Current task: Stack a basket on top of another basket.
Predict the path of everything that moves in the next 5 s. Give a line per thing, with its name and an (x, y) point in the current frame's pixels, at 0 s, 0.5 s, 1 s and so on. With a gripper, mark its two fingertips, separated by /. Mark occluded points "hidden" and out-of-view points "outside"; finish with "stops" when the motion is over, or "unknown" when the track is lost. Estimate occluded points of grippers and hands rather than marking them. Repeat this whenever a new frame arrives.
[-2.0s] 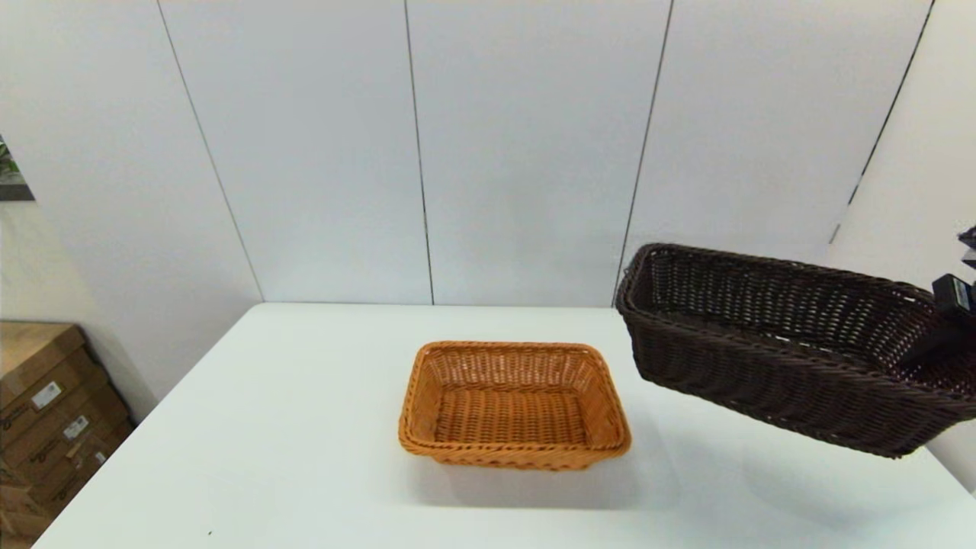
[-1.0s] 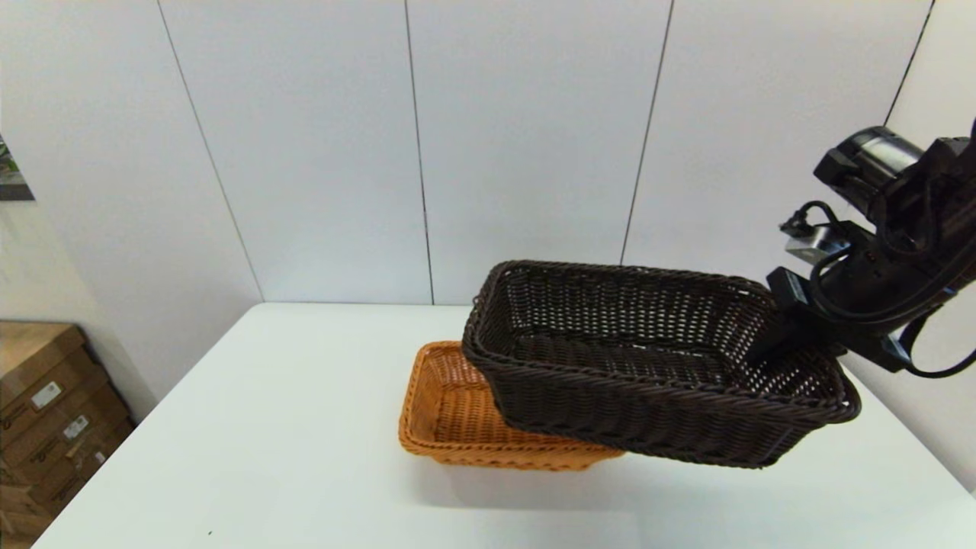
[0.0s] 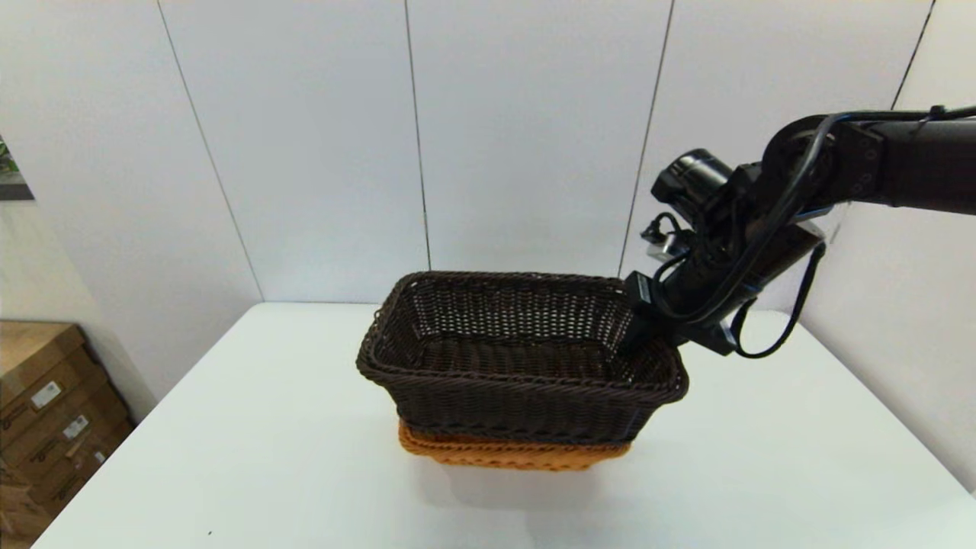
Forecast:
dark brown wicker basket: (520, 360) (501, 362) (486, 364) (493, 361) (504, 361) (509, 363) (509, 366) (509, 368) (512, 372) stops
black robot gripper: (618, 351)/(627, 357) (596, 353)/(605, 359) (576, 355)/(586, 361) (577, 354)/(587, 360) (583, 356)/(592, 362) (587, 357)/(596, 363) (585, 359)/(595, 366) (584, 362)/(593, 368) (585, 364)/(594, 370) (590, 363)/(599, 369) (593, 362)/(602, 368)

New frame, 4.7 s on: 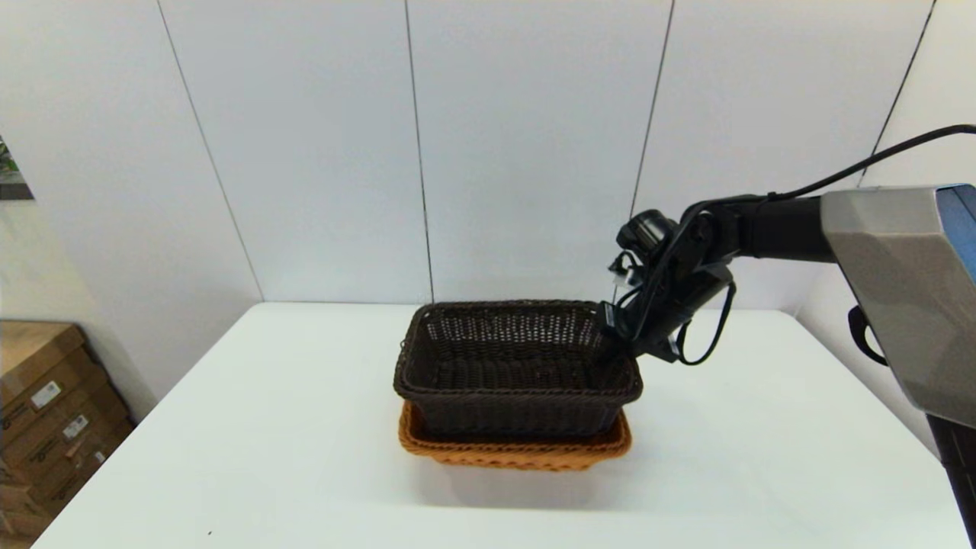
black robot gripper: (592, 363)/(601, 369) (594, 361)/(603, 367) (593, 361)/(602, 368) (595, 364)/(604, 370) (595, 368)/(604, 375) (593, 366)/(607, 375) (576, 363)/(622, 375) (620, 329)/(681, 346) (673, 289)/(747, 313) (780, 300)/(850, 330) (924, 358)/(974, 392)

